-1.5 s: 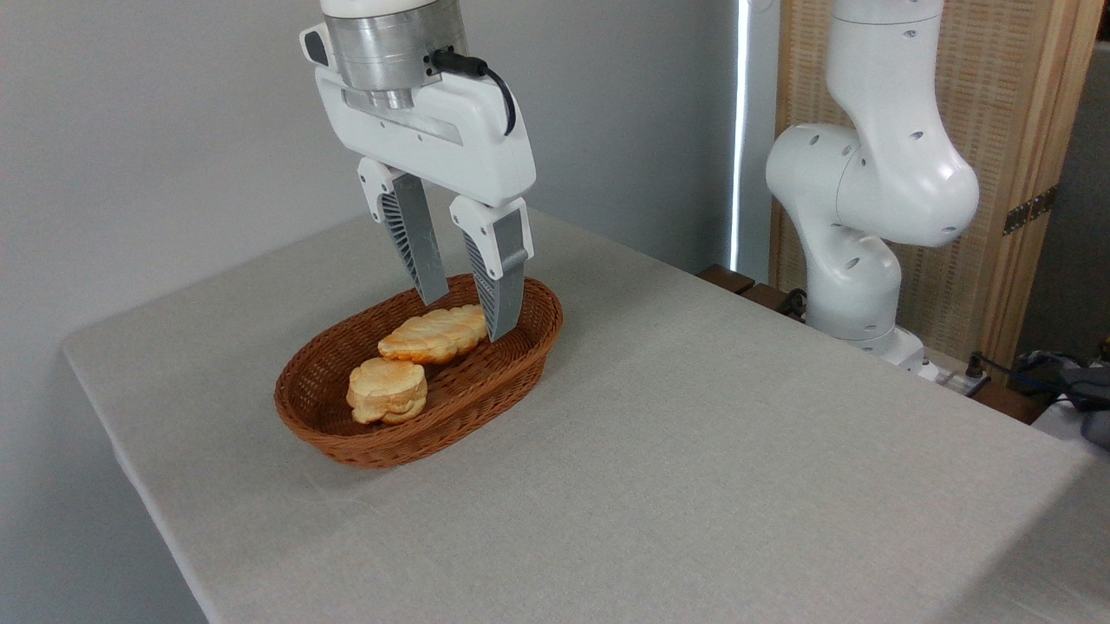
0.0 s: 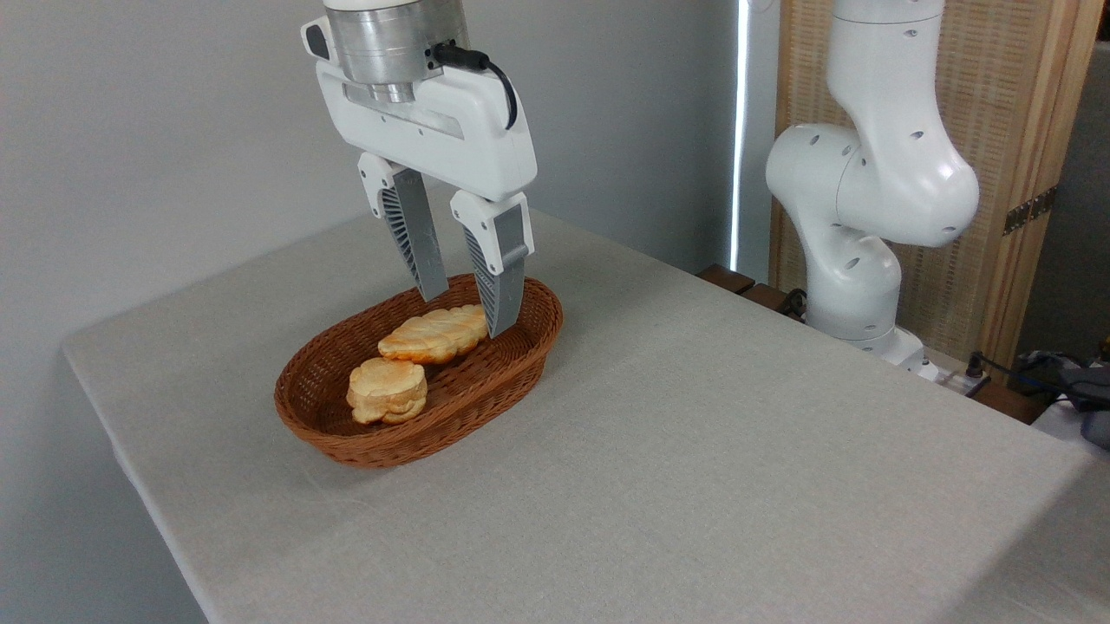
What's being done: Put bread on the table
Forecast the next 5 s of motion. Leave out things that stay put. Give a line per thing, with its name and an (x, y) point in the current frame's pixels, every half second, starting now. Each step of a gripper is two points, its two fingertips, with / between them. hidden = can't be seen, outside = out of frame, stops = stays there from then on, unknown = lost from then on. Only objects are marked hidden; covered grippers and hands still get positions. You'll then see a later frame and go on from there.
long braided bread: (437, 335) (437, 335) (437, 335) (437, 335) (437, 335) (437, 335) (436, 337) (440, 324) (447, 307) (453, 302) (492, 326)
robot gripper: (435, 300)/(496, 335) (435, 297)/(495, 332) (435, 298)/(490, 331) (434, 300)/(483, 332) (434, 303)/(477, 333) (414, 333)/(453, 369) (414, 341)/(445, 376) (420, 331)/(448, 361) (426, 315)/(454, 340) (428, 307)/(461, 338) (466, 332)/(506, 367)

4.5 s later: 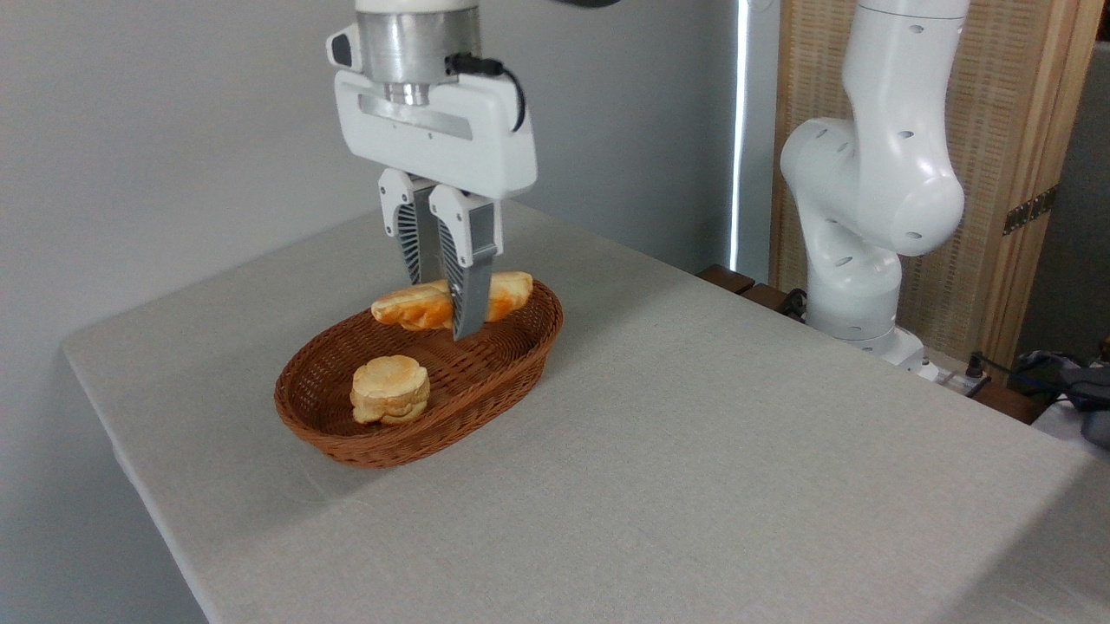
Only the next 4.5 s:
long braided bread: (453, 302) (492, 326) (524, 369) (626, 509) (639, 542) stops
robot gripper: (428, 307)/(461, 338) (466, 332)/(506, 367) (486, 347)/(545, 377) (486, 348)/(552, 376) (437, 310)/(503, 343) (416, 277)/(475, 314) (394, 291)/(463, 328) (399, 283)/(461, 321) (413, 283)/(471, 319) (428, 284)/(482, 318)

